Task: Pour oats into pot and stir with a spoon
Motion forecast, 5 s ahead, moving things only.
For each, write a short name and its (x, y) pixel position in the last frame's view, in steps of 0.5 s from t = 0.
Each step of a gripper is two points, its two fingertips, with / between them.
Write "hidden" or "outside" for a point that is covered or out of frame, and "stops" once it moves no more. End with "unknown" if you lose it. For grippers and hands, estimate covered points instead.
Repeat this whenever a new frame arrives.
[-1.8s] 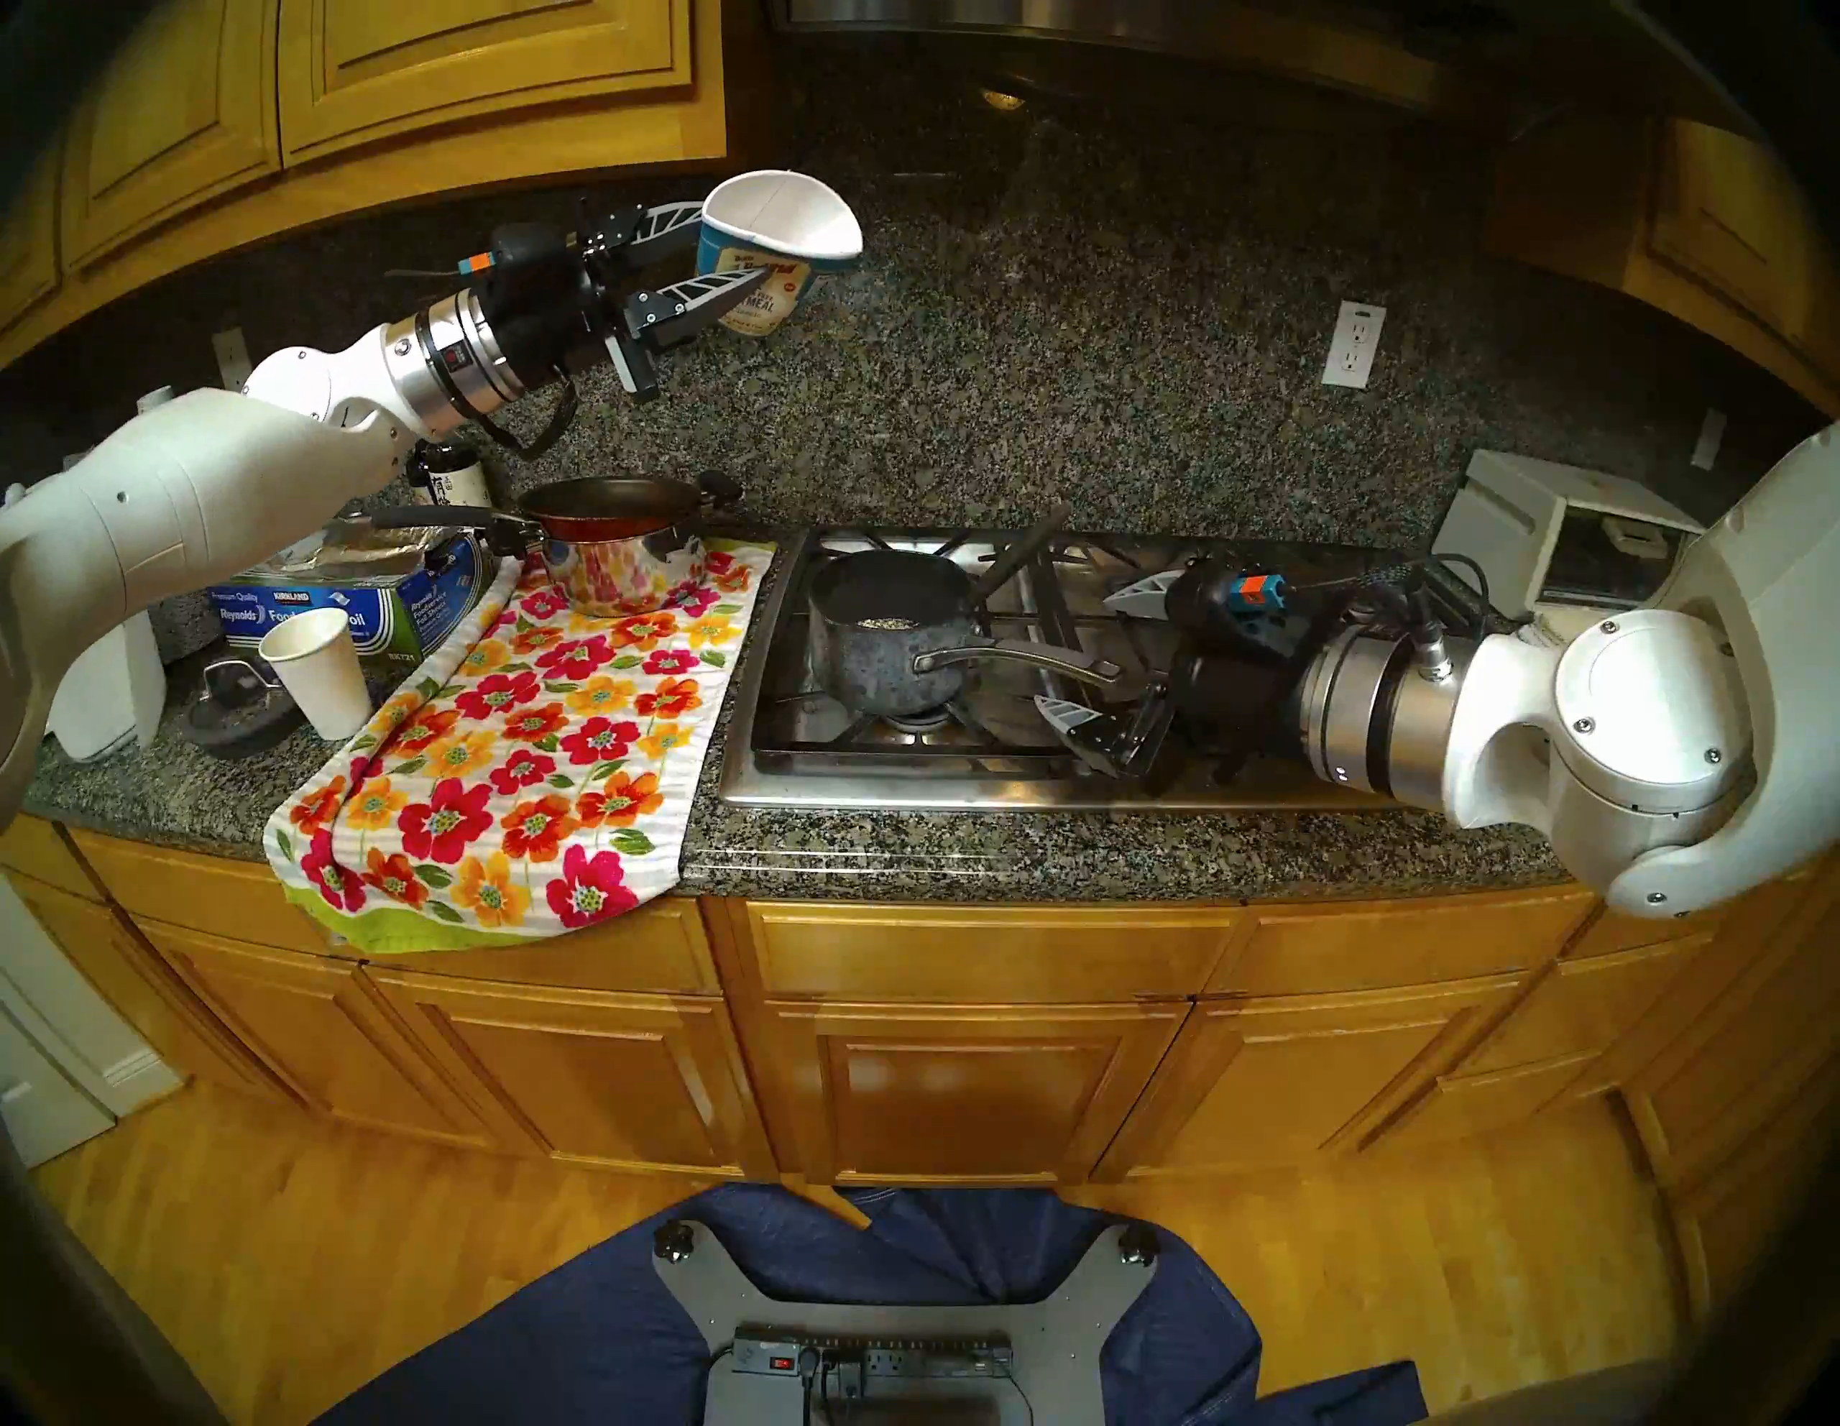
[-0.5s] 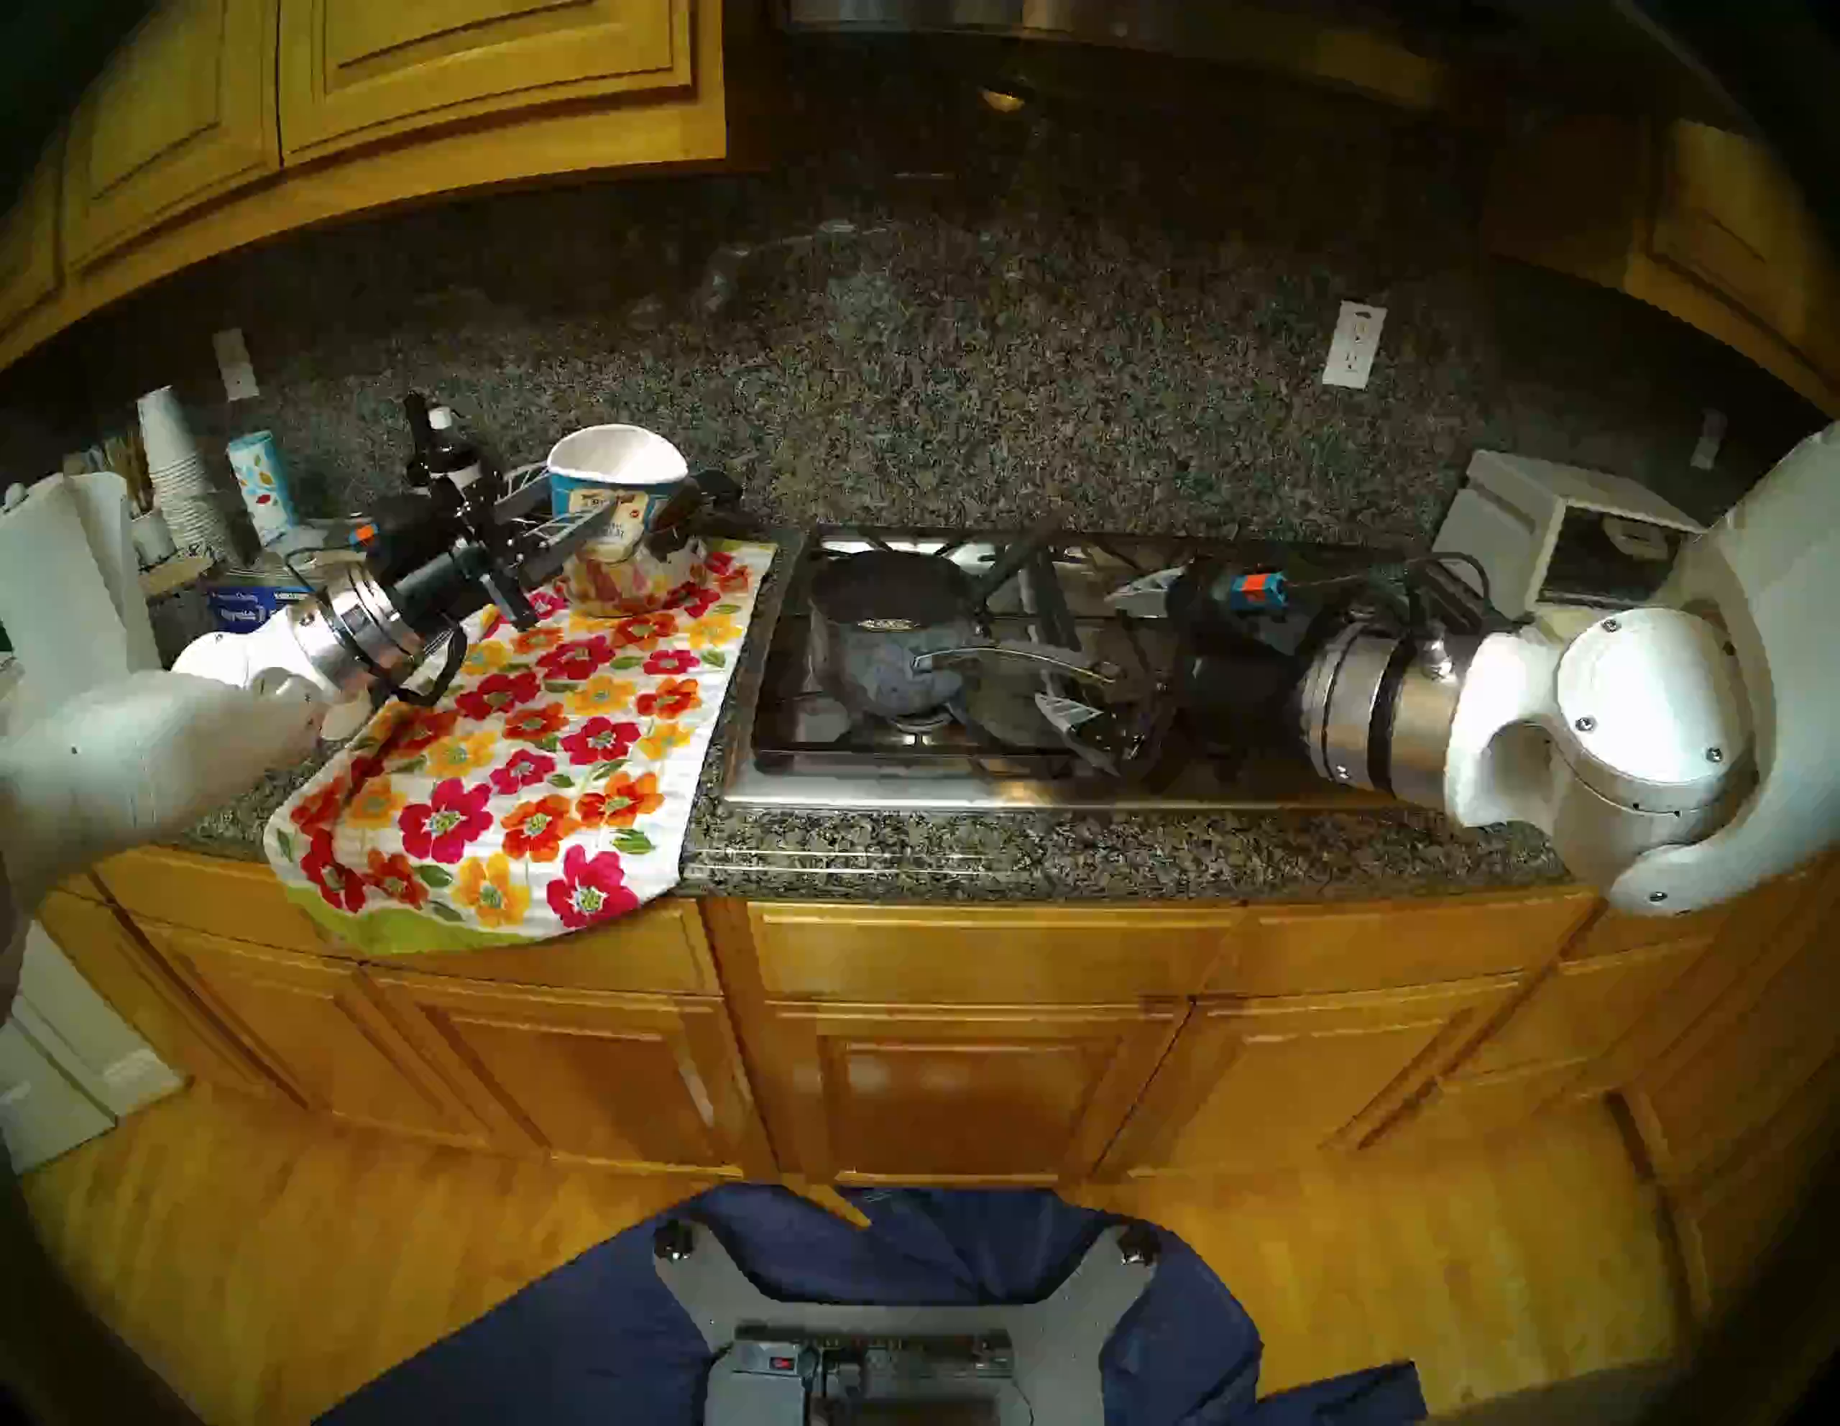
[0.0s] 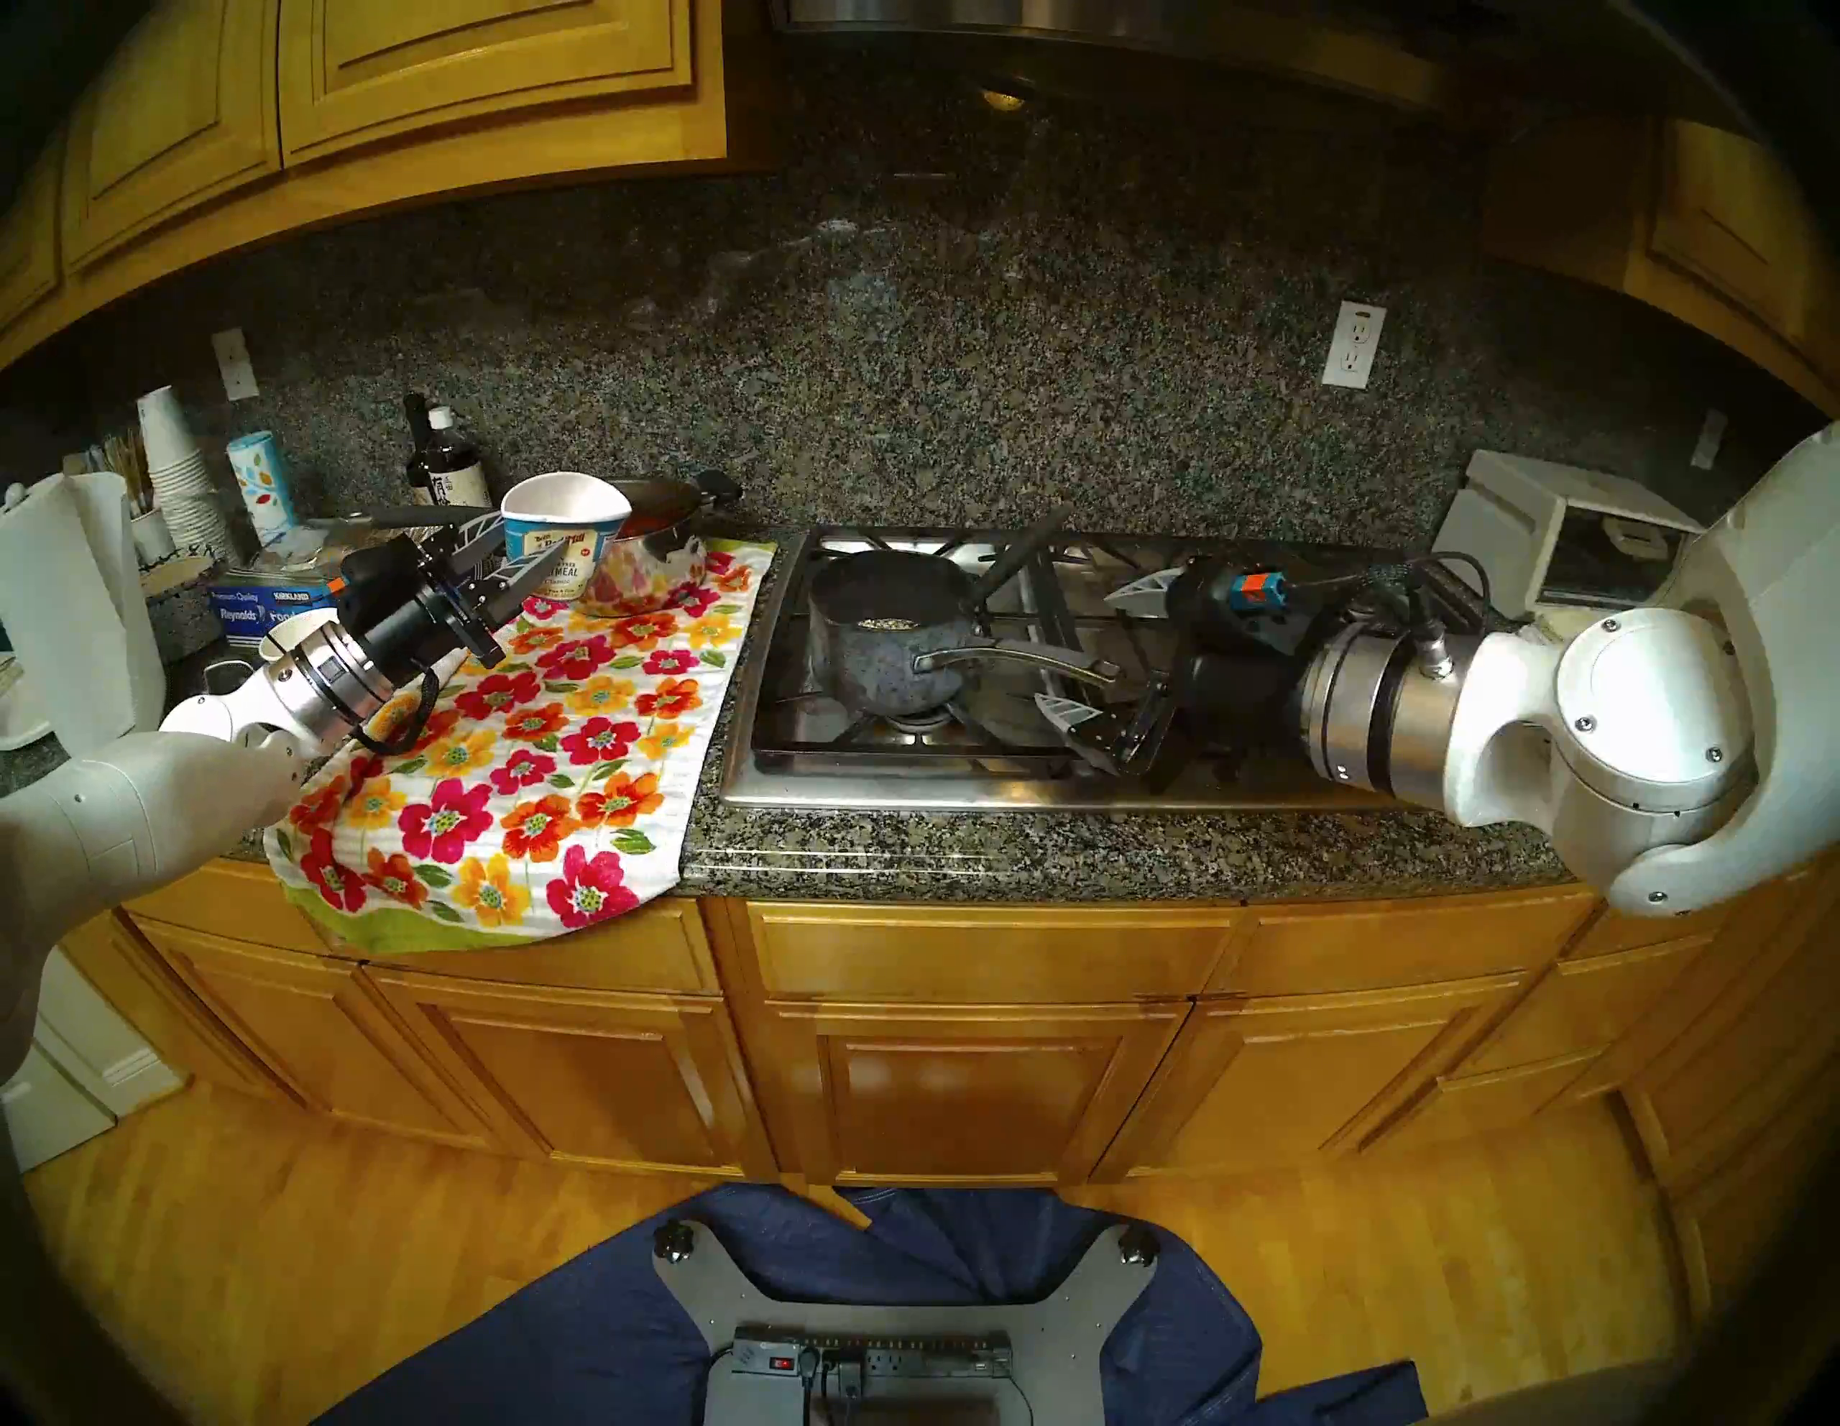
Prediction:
blue and white oatmeal cup: (564, 535) (549, 546) (528, 549) (515, 559) (512, 578) (503, 628) (496, 700) (477, 694) (475, 702) (486, 707) (470, 707)
robot's left gripper: (494, 535)/(518, 562) (488, 560)/(514, 581) (471, 566)/(498, 582) (450, 572)/(478, 585) (451, 598)/(477, 613) (439, 637)/(465, 655) (436, 715)/(462, 733) (415, 711)/(444, 727) (401, 706)/(459, 743) (411, 714)/(466, 760) (374, 725)/(430, 773)

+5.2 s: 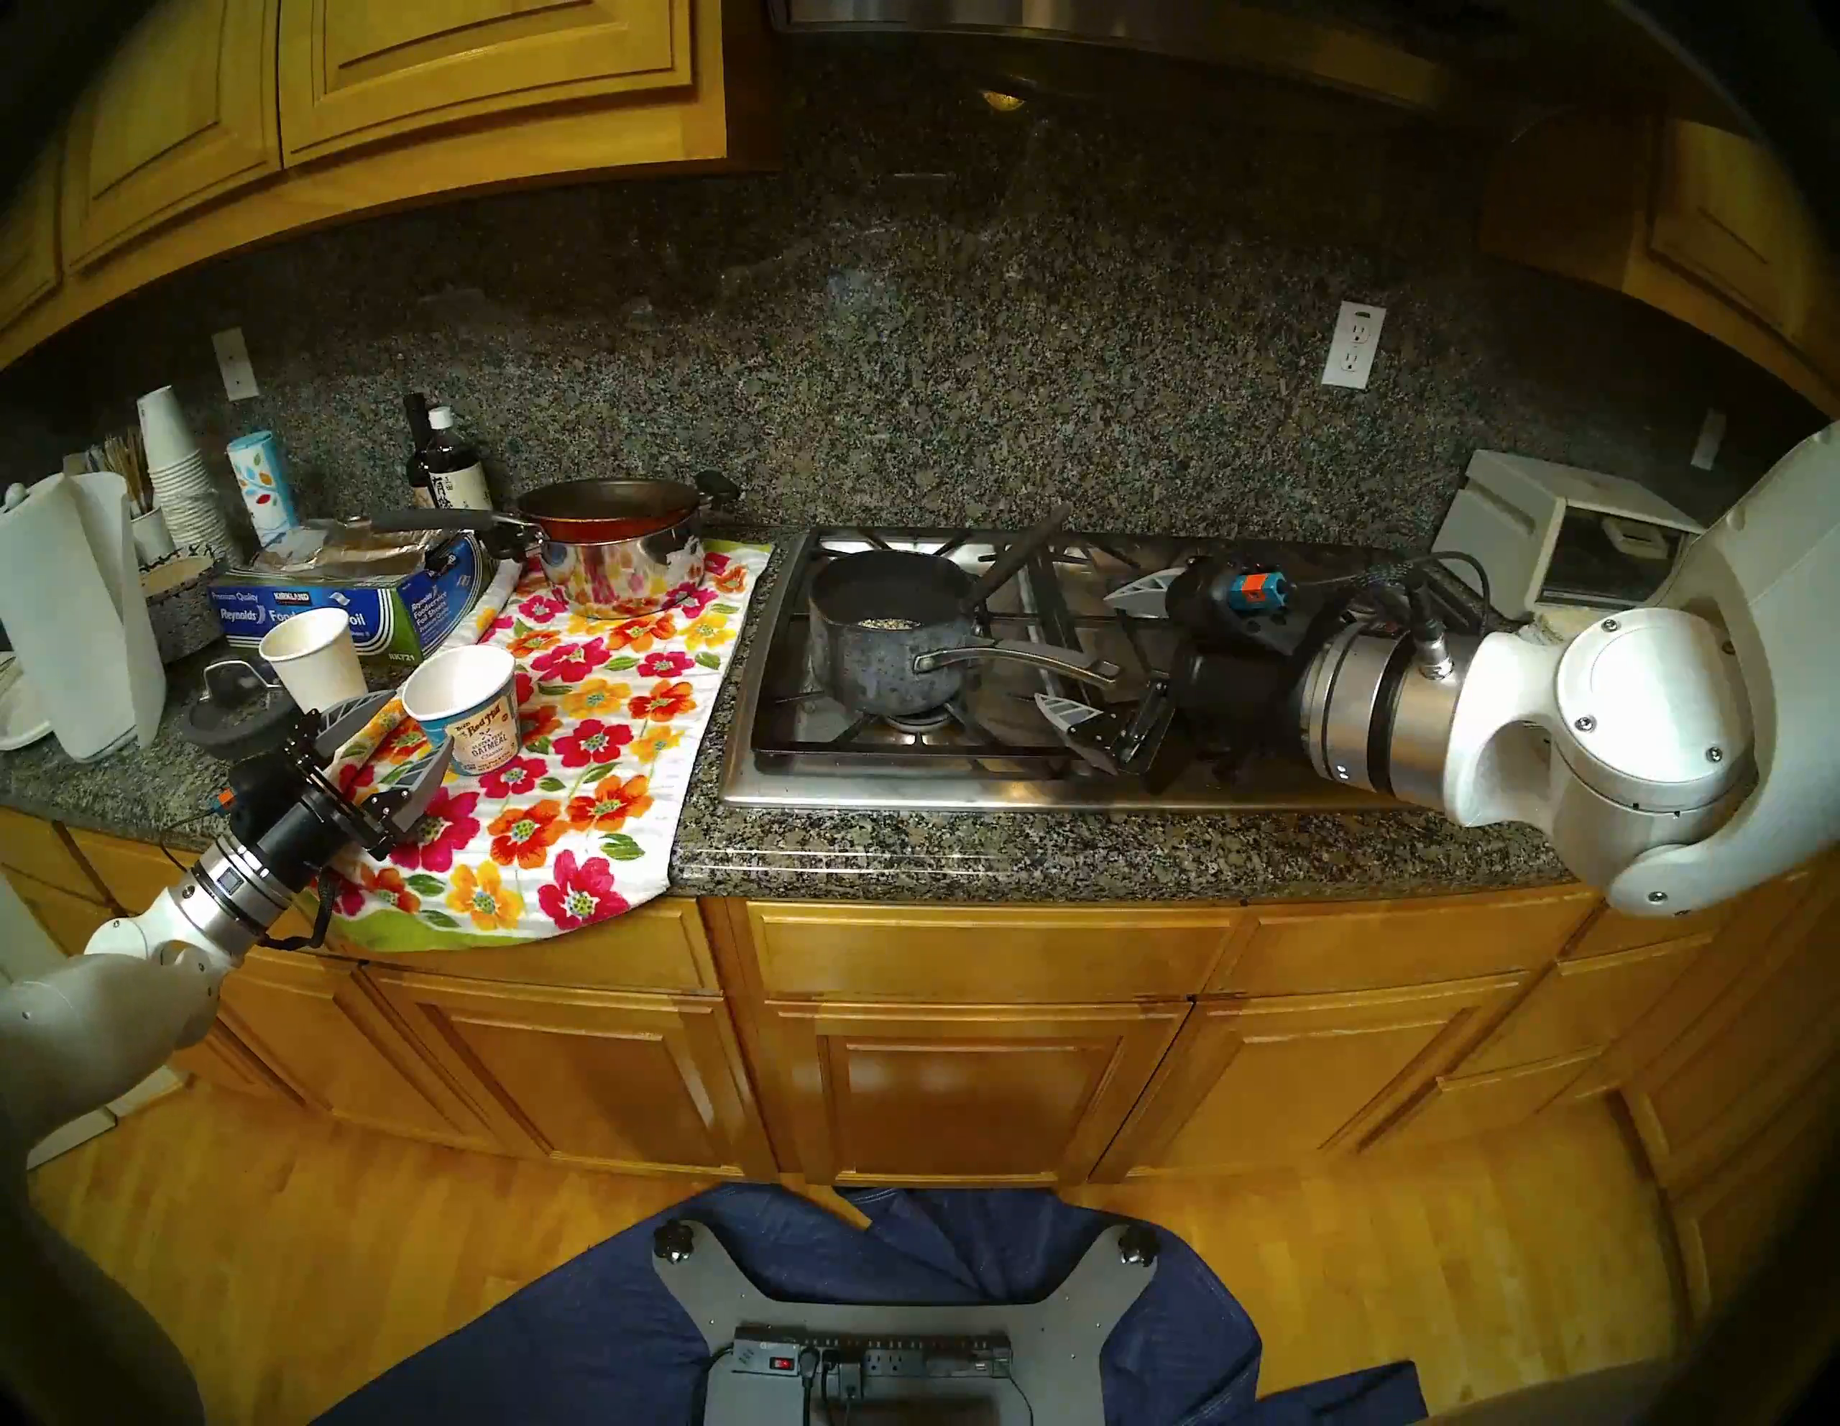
robot's left gripper: (357, 722)/(414, 769) (336, 697)/(394, 743) (322, 695)/(380, 741) (291, 629)/(352, 675) (277, 571)/(338, 618) (276, 552)/(337, 599) stops
robot's right gripper: (1155, 612)/(1088, 707) (1155, 612)/(1088, 707) (1155, 612)/(1088, 707) (1155, 612)/(1088, 707) (1155, 612)/(1088, 707) (1155, 612)/(1088, 707) (1156, 612)/(1088, 707) (1156, 603)/(1086, 692) (1129, 568)/(1054, 646) (1128, 557)/(1049, 622) (1121, 545)/(1040, 595)

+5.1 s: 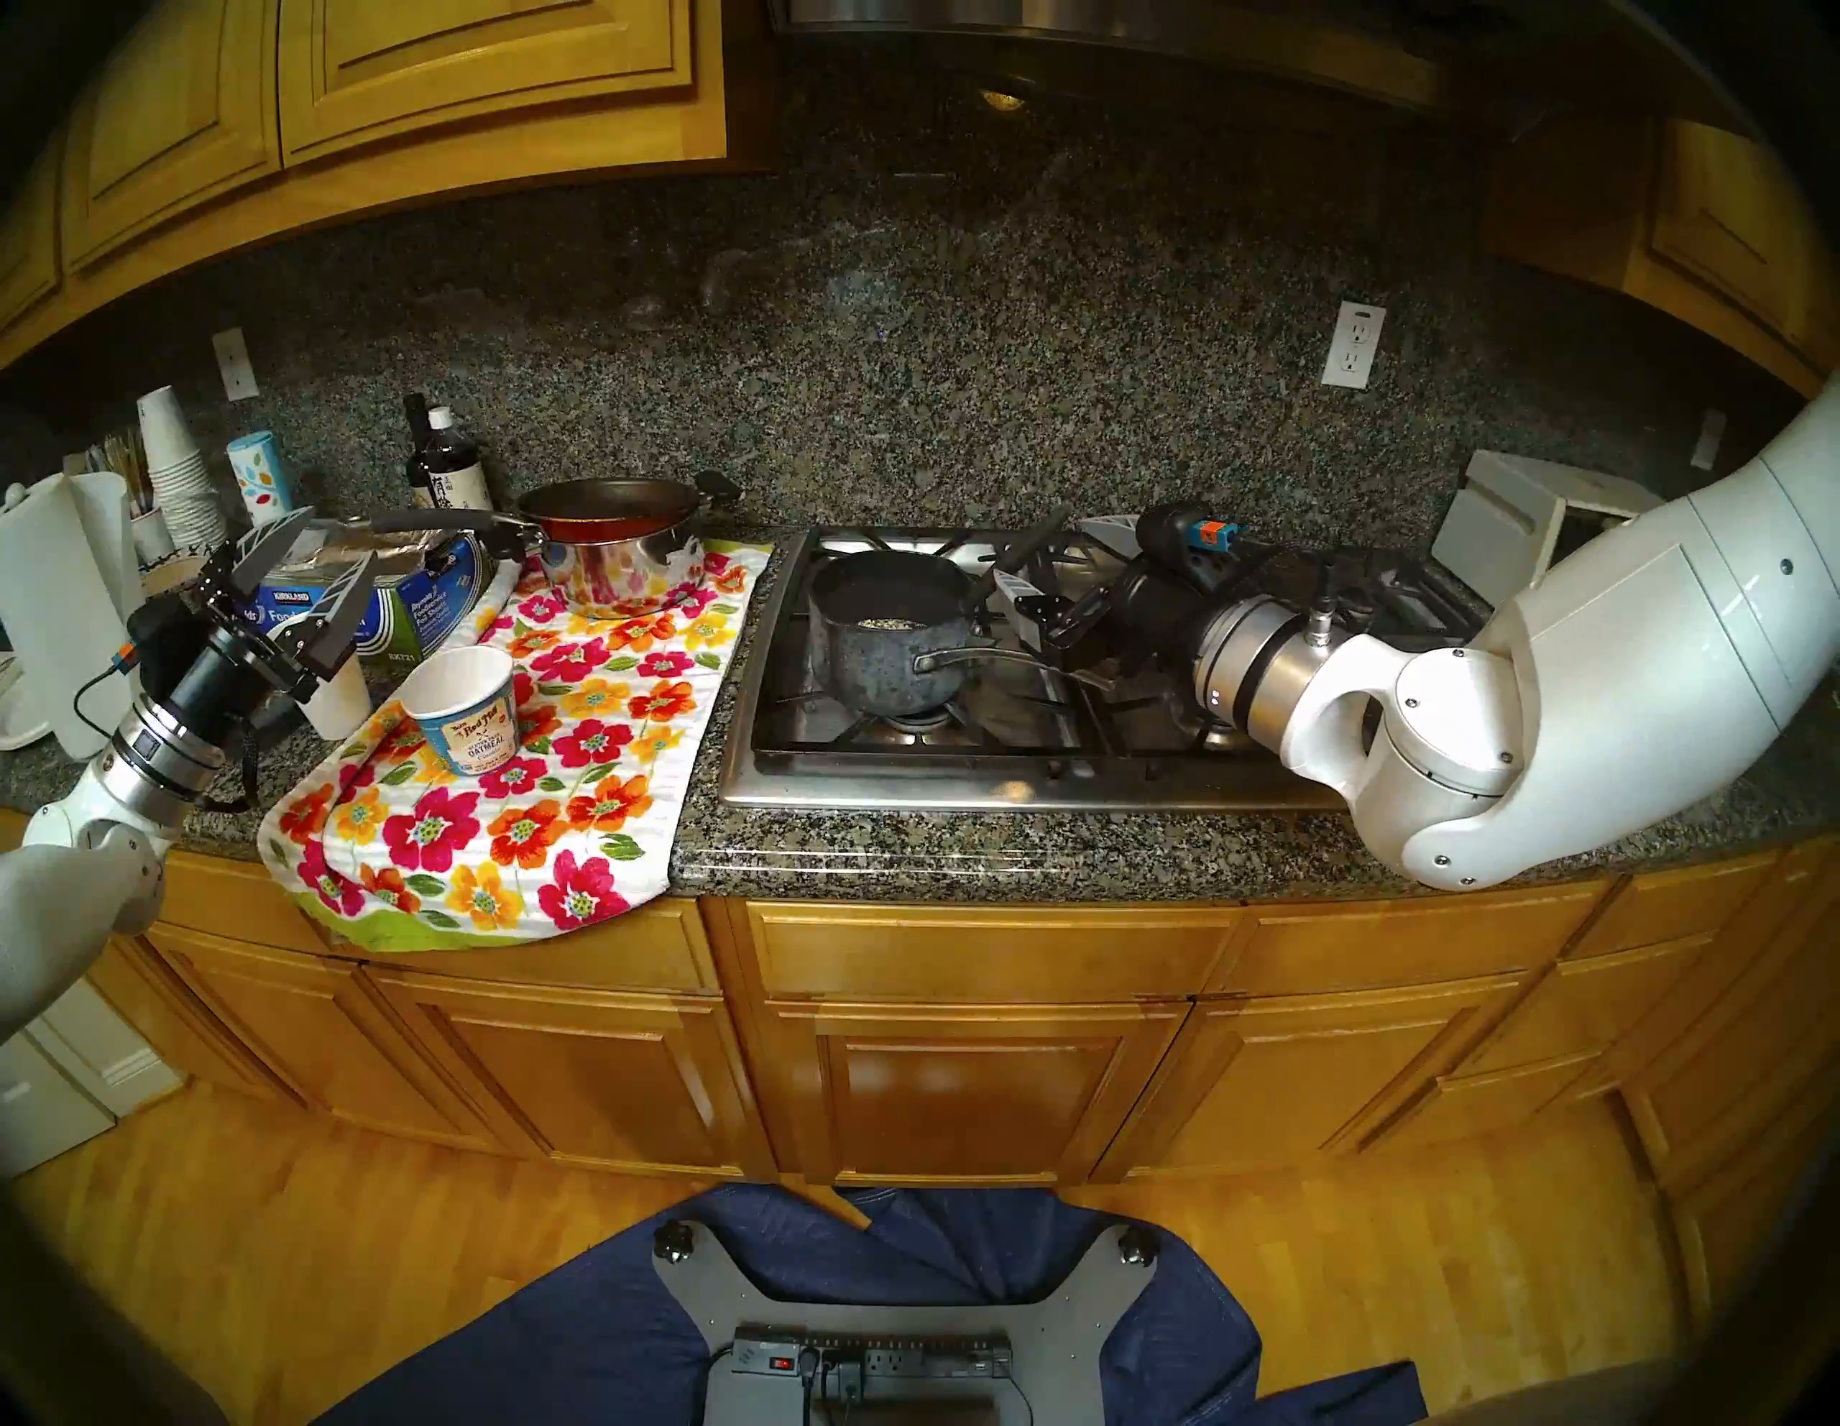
black-handled spoon: (969, 592) (969, 592) (968, 592) (967, 592) (963, 590) (946, 579) (930, 568) (932, 569) (948, 563) (937, 563) (933, 578)
robot's right gripper: (1118, 543)/(1036, 592) (1104, 535)/(1023, 571) (1098, 533)/(1017, 548) (1074, 540)/(996, 542) (1074, 541)/(999, 541) (1015, 519)/(1009, 520) (985, 495)/(980, 497) (1002, 509)/(997, 512) (1026, 511)/(1021, 514) (1003, 499)/(999, 503) (972, 521)/(952, 538)

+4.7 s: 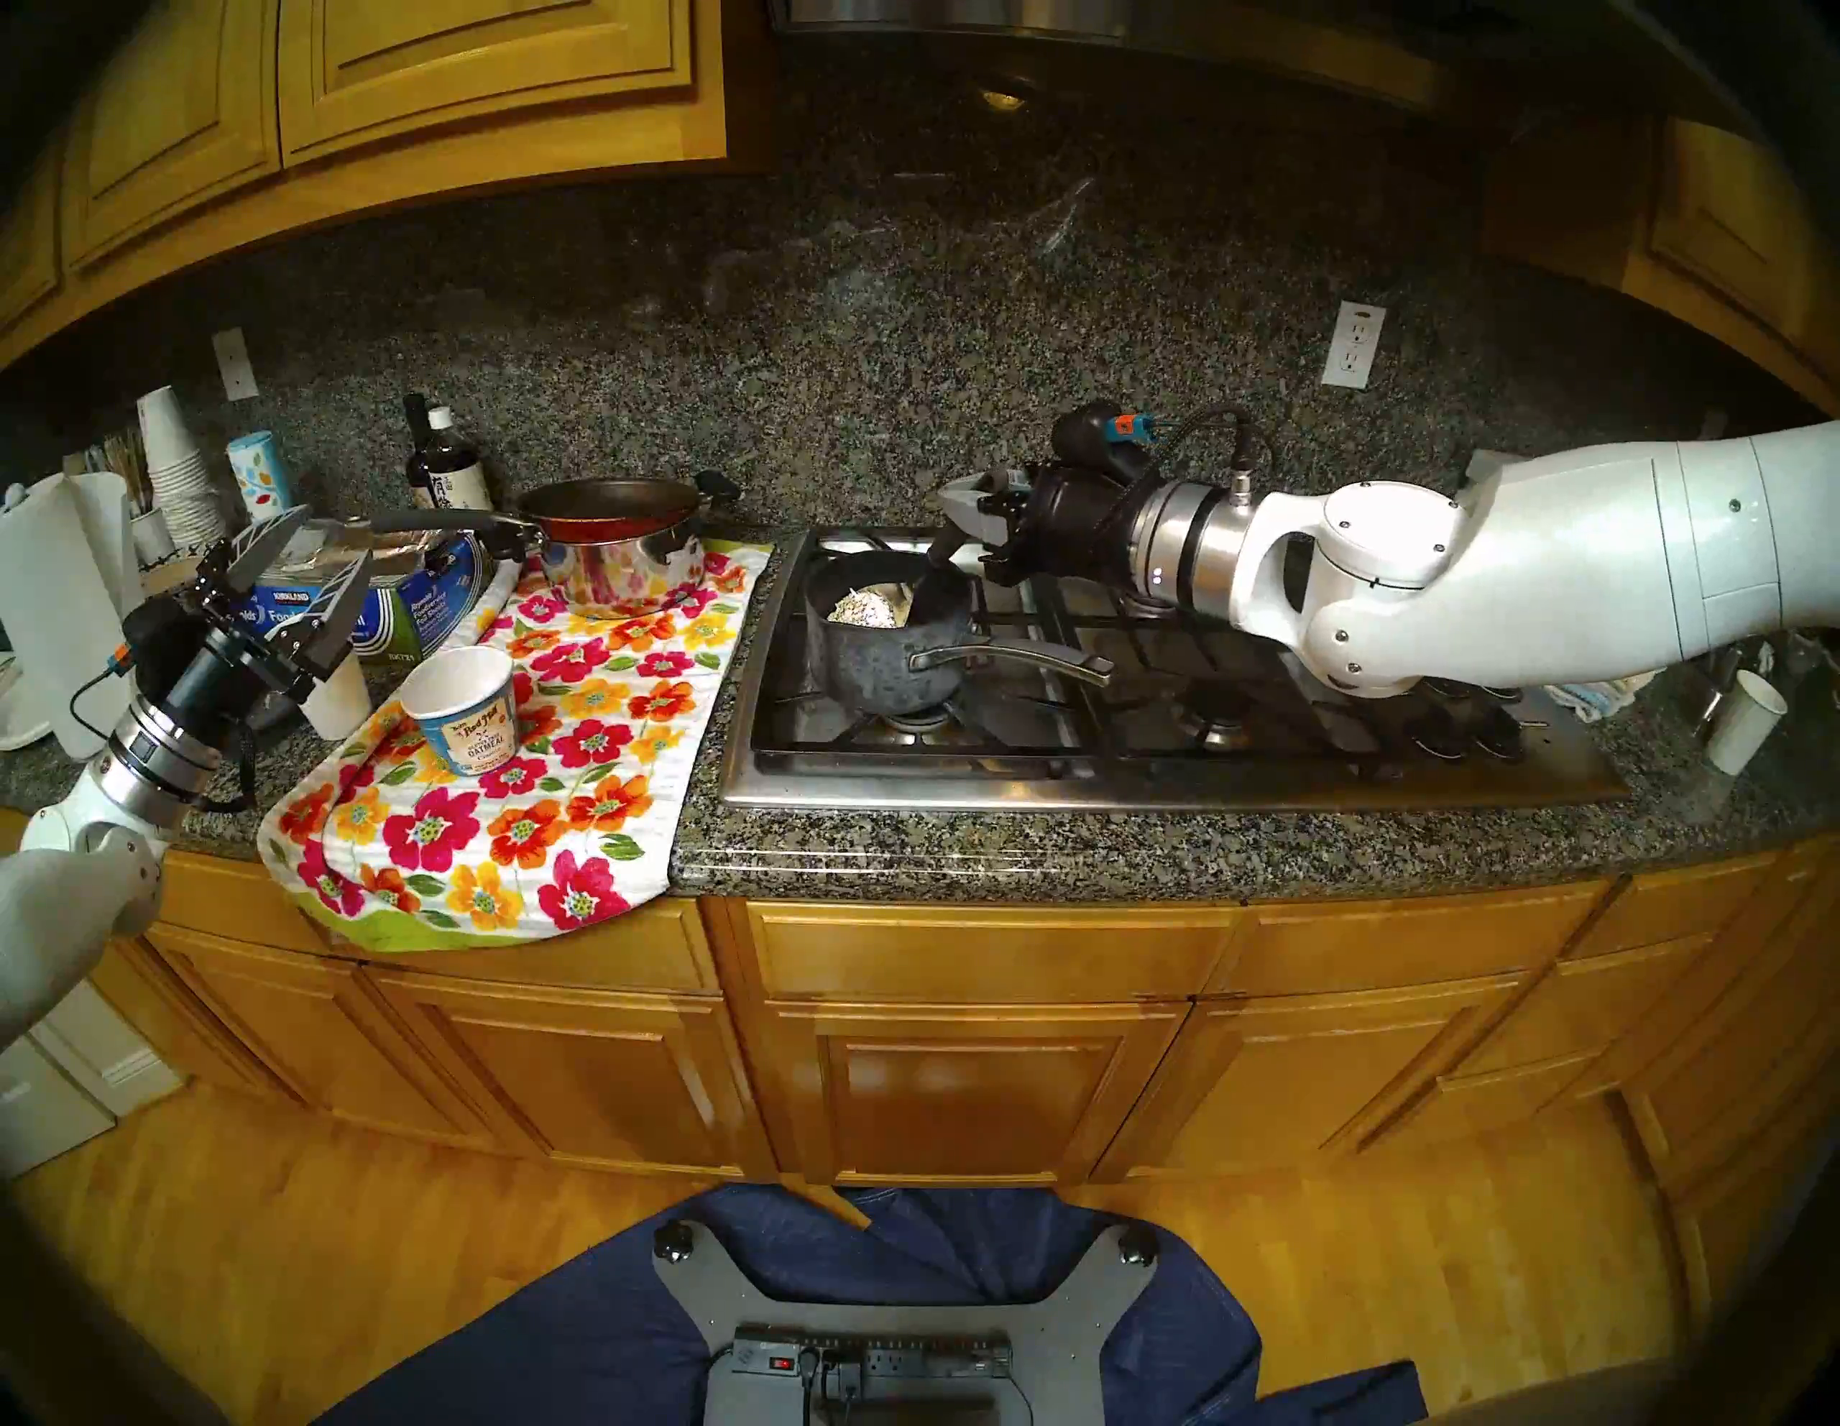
robot's right gripper: (990, 497)/(986, 500) (986, 513)/(924, 559) (992, 508)/(927, 549) (993, 516)/(926, 554) (983, 526)/(917, 568) (969, 522)/(904, 567) (970, 536)/(906, 580) (962, 546)/(901, 591) (923, 563)/(912, 571) (927, 567)/(918, 577) (952, 544)/(945, 553)

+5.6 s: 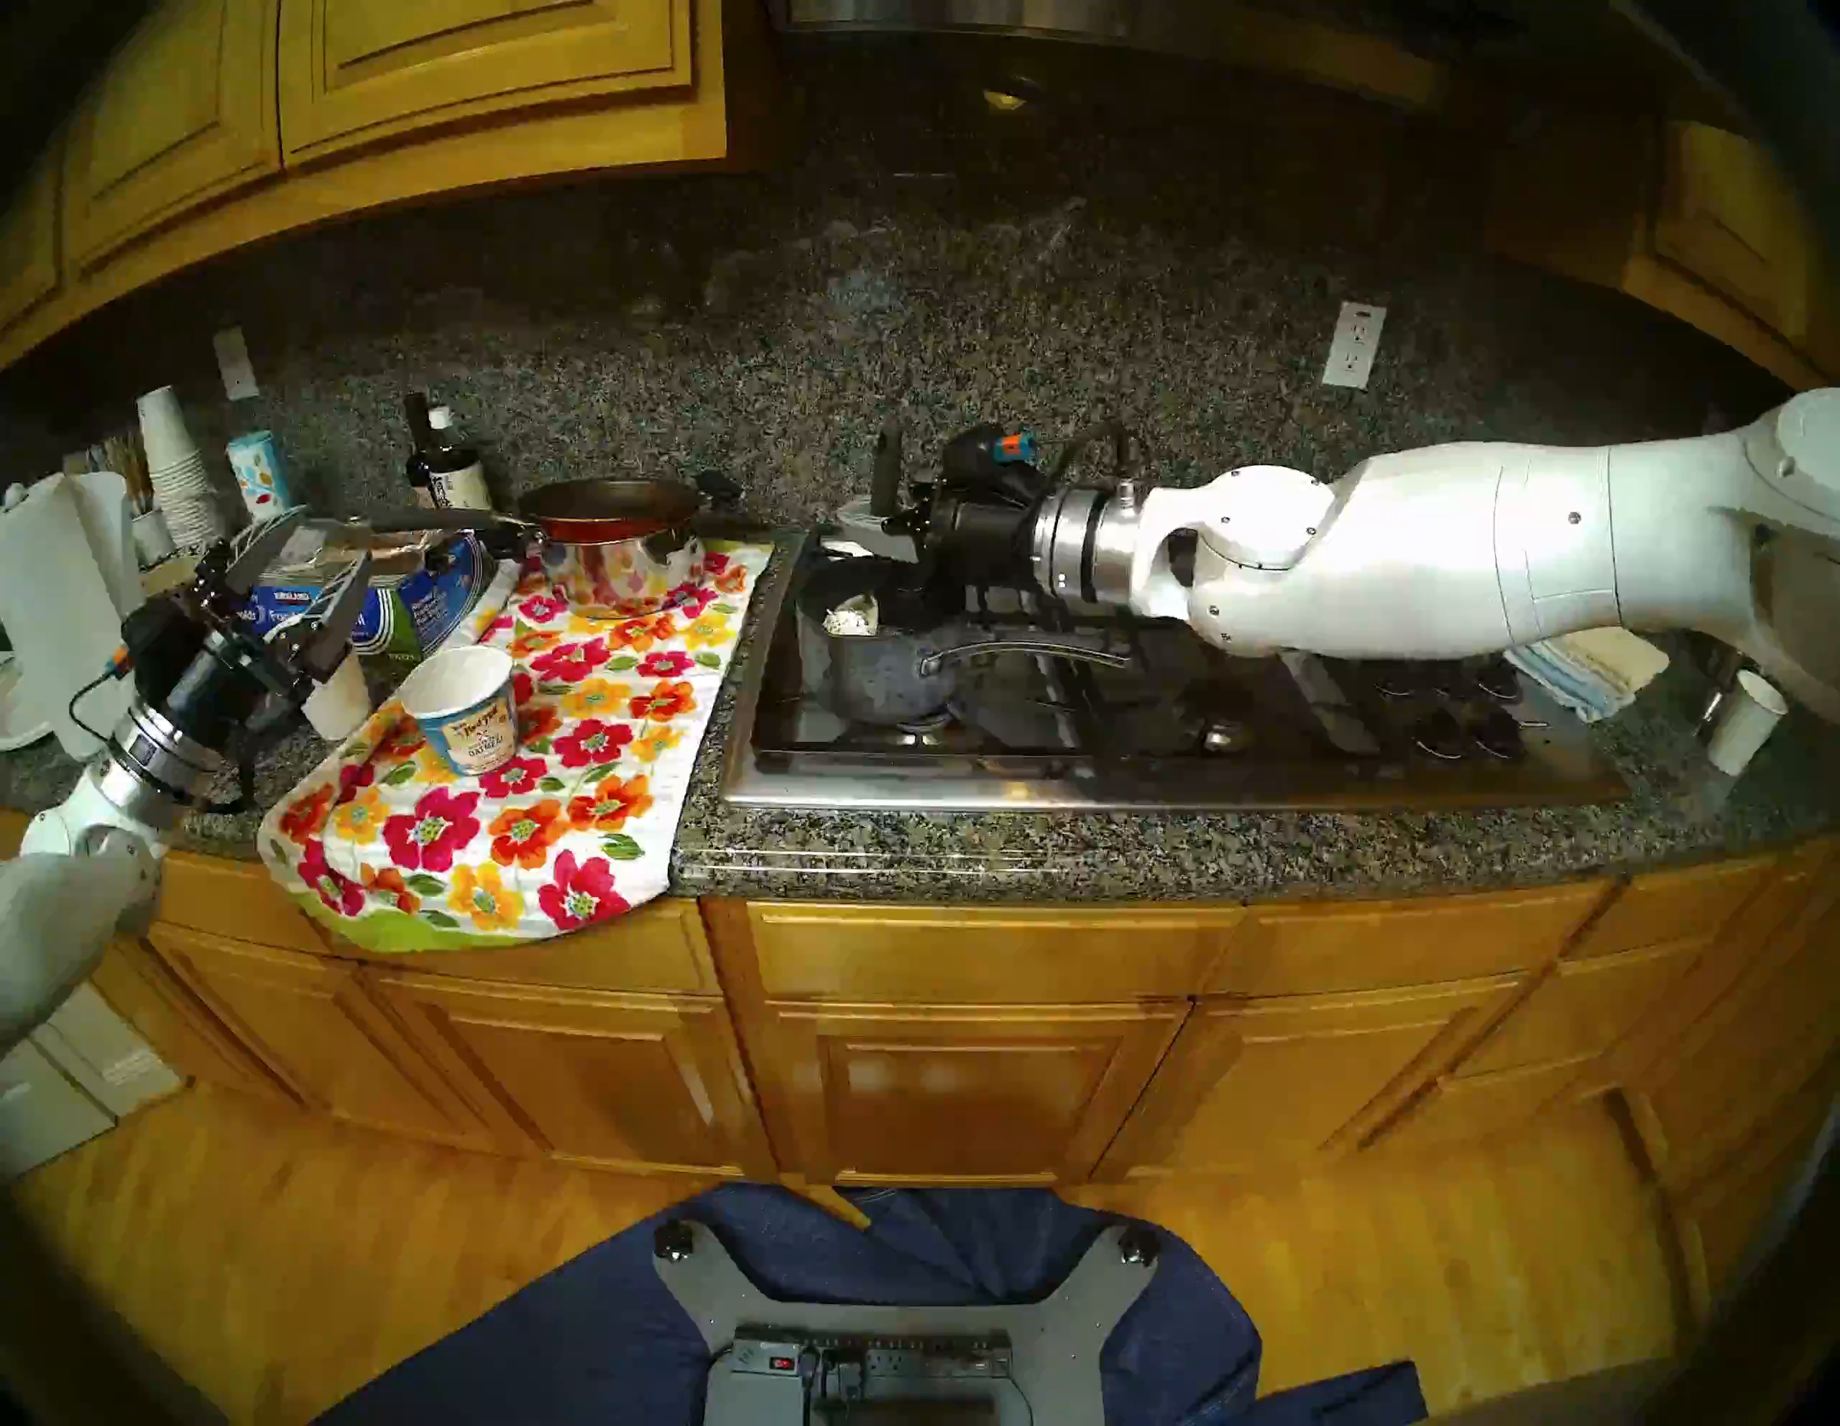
black-handled spoon: (871, 535) (909, 549) (934, 545) (907, 532) (885, 530) (912, 533) (924, 537) (874, 546) (897, 549) (938, 542) (923, 539)
robot's right gripper: (886, 514)/(881, 520) (912, 540)/(910, 545) (974, 534)/(972, 539) (922, 508)/(920, 514) (887, 521)/(887, 525) (956, 532)/(955, 536) (955, 509)/(954, 513) (877, 513)/(877, 516) (907, 546)/(907, 549) (982, 534)/(982, 537) (953, 519)/(953, 521)

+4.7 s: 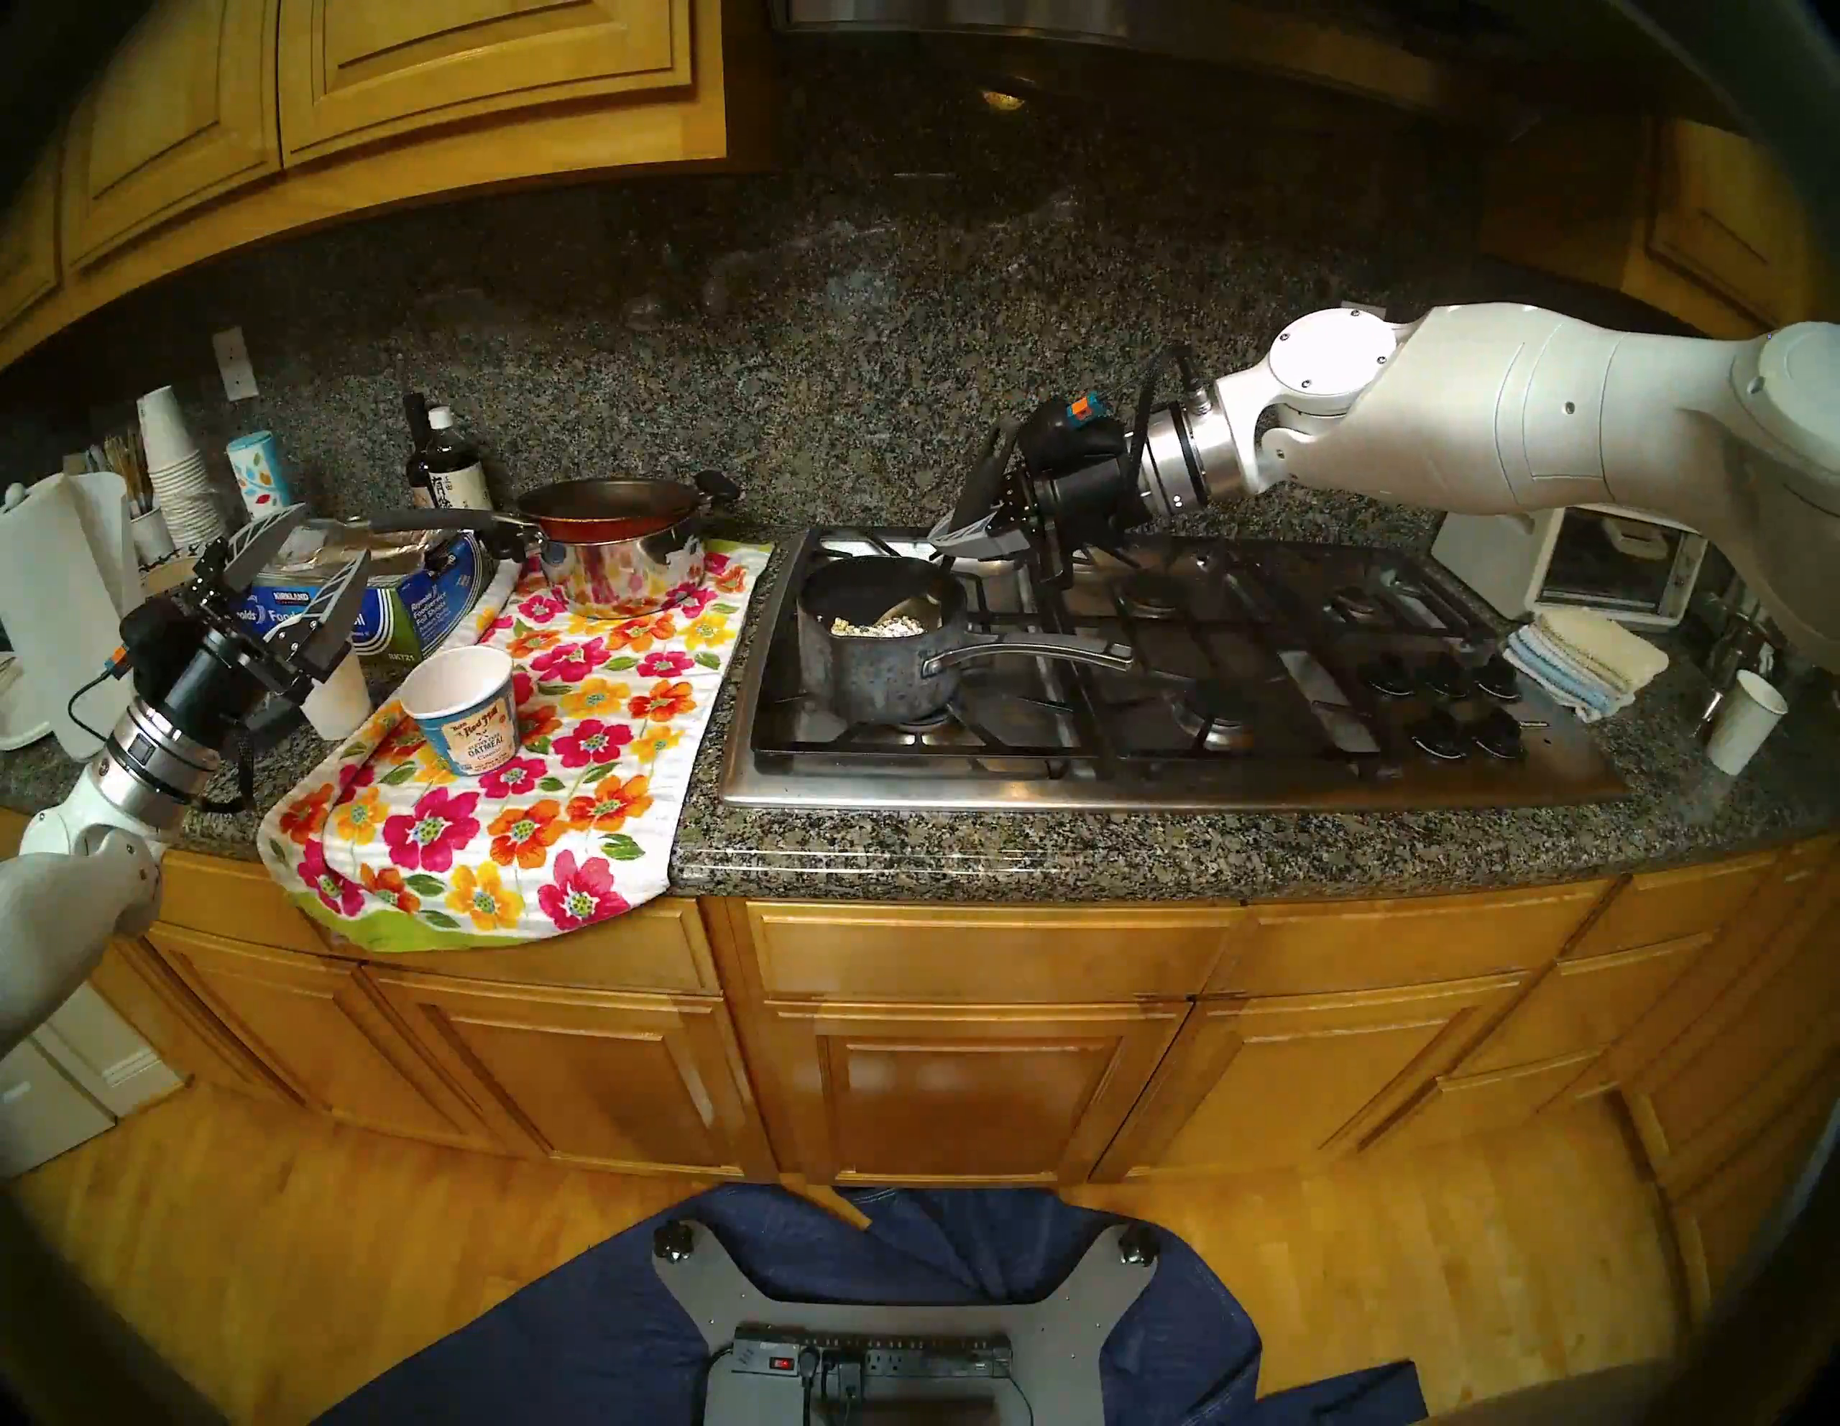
black-handled spoon: (946, 538) (908, 539) (884, 546) (919, 564) (950, 542) (944, 537) (950, 551) (955, 564) (965, 591) (972, 612) (972, 612)
robot's right gripper: (977, 527)/(978, 530) (937, 514)/(937, 516) (896, 538)/(896, 541) (936, 558)/(937, 561) (985, 531)/(985, 534) (976, 523)/(976, 525) (970, 524)/(971, 526) (984, 554)/(985, 558) (1001, 590)/(1002, 593) (1021, 599)/(1022, 601) (1030, 583)/(1031, 585)

